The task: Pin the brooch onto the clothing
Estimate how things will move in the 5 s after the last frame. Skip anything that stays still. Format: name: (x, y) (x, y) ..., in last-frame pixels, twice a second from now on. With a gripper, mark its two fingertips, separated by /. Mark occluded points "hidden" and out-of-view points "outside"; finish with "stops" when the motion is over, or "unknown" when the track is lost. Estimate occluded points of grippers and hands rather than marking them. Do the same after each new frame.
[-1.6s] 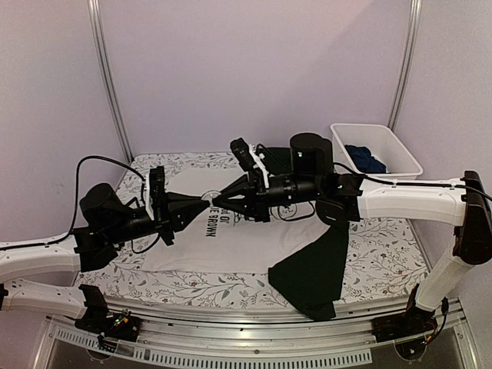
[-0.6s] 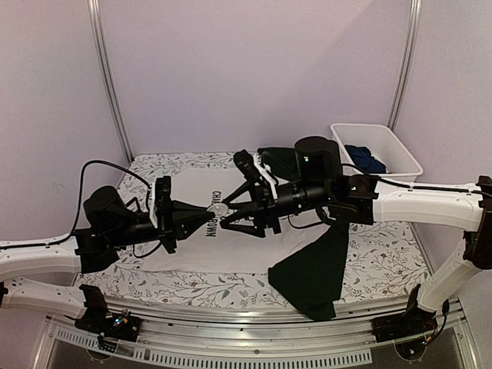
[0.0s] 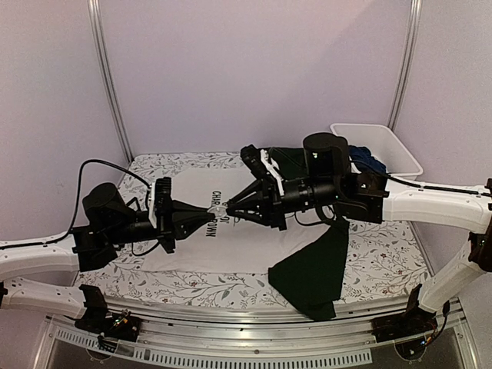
round brooch: (218, 211) (226, 202) (255, 195) (277, 201) (300, 208) (313, 211) (313, 211) (313, 211) (313, 212) (314, 213) (314, 216)
robot's left gripper: (215, 214)/(215, 215) (215, 215)/(215, 215) (199, 214)/(203, 233) (173, 246)/(171, 264) (168, 255)/(163, 273) (203, 201)/(204, 224) (232, 199)/(242, 213) (259, 213)/(270, 223) (264, 211)/(276, 221) stops
robot's right gripper: (228, 211)/(228, 206) (222, 210)/(222, 210) (280, 191)/(280, 190) (304, 229)/(304, 229) (314, 255)/(314, 255) (318, 202)/(318, 202) (323, 196)/(326, 198) (318, 197)/(321, 199) (315, 204)/(319, 205) (313, 210)/(316, 211) (312, 217)/(313, 218)

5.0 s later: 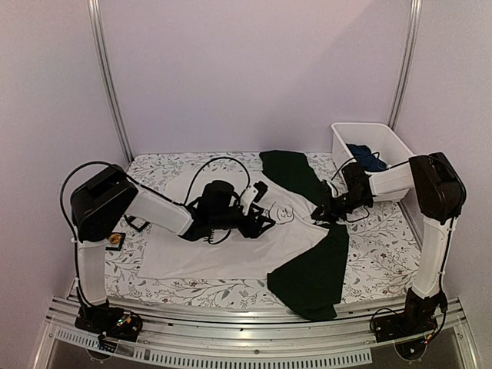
round brooch: (314, 216) (311, 215) (307, 205) (296, 181) (281, 163) (278, 162) (277, 169) (275, 185) (273, 193) (272, 193) (288, 202)
robot's left gripper: (263, 212)/(274, 223) (263, 212)/(274, 224) (264, 215)/(274, 227) (265, 183)/(271, 193) (264, 164)/(267, 172) (269, 161)/(271, 168) (273, 166)/(273, 166) (267, 190)/(267, 190) (267, 195)/(267, 196) (267, 196)/(267, 196) (246, 197)/(252, 219)
robot's right gripper: (312, 217)/(313, 218) (310, 217)/(310, 217) (312, 207)/(313, 207) (300, 169)/(300, 169) (286, 161)/(286, 161) (285, 158)/(285, 158) (285, 160)/(285, 159) (286, 177)/(290, 167) (279, 193)/(280, 185) (276, 191)/(276, 191) (295, 202)/(295, 202)

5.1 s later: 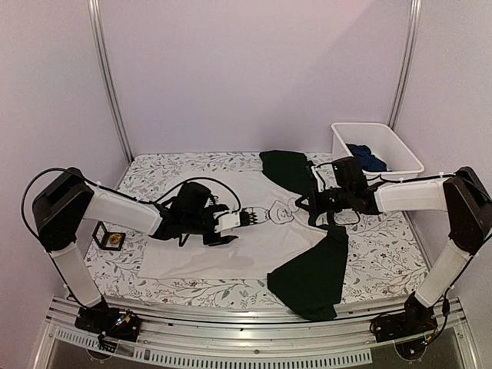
round brooch: (294, 204) (305, 215) (307, 213) (300, 200) (300, 203) (300, 209) (299, 216) (297, 222) (294, 229) (292, 234) (290, 237)
robot's left gripper: (235, 217)/(237, 237) (219, 239)/(214, 259) (218, 243)/(212, 265) (271, 222)/(281, 242) (276, 226)/(286, 240) (281, 238)/(281, 238) (280, 237)/(280, 237) (282, 240)/(282, 240) stops
robot's right gripper: (296, 203)/(296, 203) (309, 223)/(310, 223) (315, 218)/(315, 218) (303, 197)/(303, 197) (303, 203)/(303, 203) (304, 208)/(304, 208) (304, 214)/(304, 214) (300, 219)/(300, 219) (298, 229)/(298, 229) (297, 230)/(297, 230) (295, 239)/(295, 239)

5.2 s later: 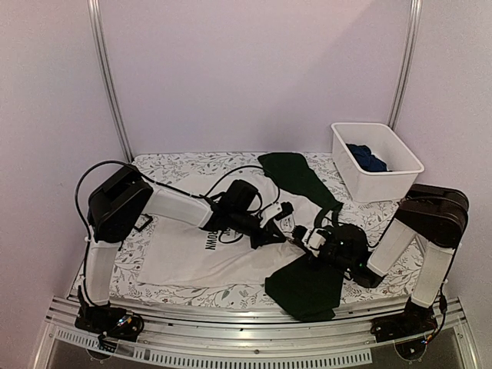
round brooch: (290, 239) (287, 241) (286, 242) (284, 246) (282, 246) (279, 243) (278, 240) (278, 240) stops
robot's left gripper: (284, 239)/(284, 239) (283, 242)/(283, 242) (280, 242)/(281, 244) (271, 233)/(273, 245) (272, 238)/(274, 248) (272, 248)/(272, 248) (273, 249)/(273, 250) (261, 230)/(261, 249) (266, 235)/(268, 245) (273, 234)/(274, 240) (275, 238)/(276, 242)
robot's right gripper: (293, 242)/(293, 241) (290, 242)/(290, 242) (289, 242)/(289, 242) (289, 246)/(289, 246) (286, 246)/(286, 246) (284, 242)/(284, 242) (282, 241)/(282, 241) (284, 238)/(284, 238) stops

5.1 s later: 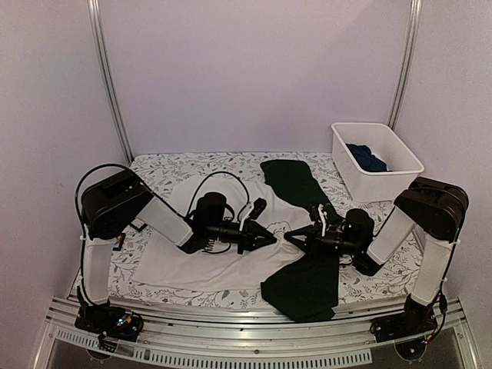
robot's right gripper: (285, 236)/(285, 236) (290, 232)/(293, 225) (285, 242)/(287, 225) (279, 248)/(279, 236) (277, 241)/(277, 234) (277, 239)/(278, 236) (278, 236)/(278, 234) (278, 233)/(278, 232) (280, 232)/(280, 231) (280, 231)/(280, 229) (283, 231)/(284, 226)

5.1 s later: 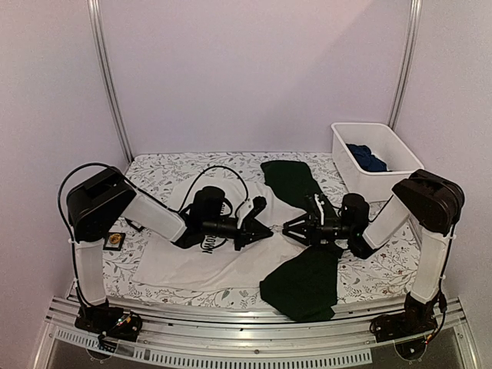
round brooch: (277, 230) (275, 246) (276, 258) (283, 247) (285, 238) (285, 239) (288, 247) stops
robot's left gripper: (272, 234)/(272, 234) (272, 243)/(272, 243) (262, 235)/(243, 264) (187, 217)/(178, 245) (187, 188)/(191, 212) (182, 194)/(190, 215) (173, 185)/(181, 206) (146, 179)/(154, 205) (106, 231)/(104, 253) (118, 225)/(112, 243) (118, 234)/(114, 247)
robot's right gripper: (284, 231)/(285, 226) (291, 193)/(297, 192) (311, 213)/(319, 213) (309, 185)/(315, 184) (305, 176)/(311, 175) (311, 259)/(311, 259) (323, 278)/(324, 278) (279, 212)/(298, 213) (260, 212)/(278, 205) (259, 211)/(278, 204) (255, 217)/(273, 210)

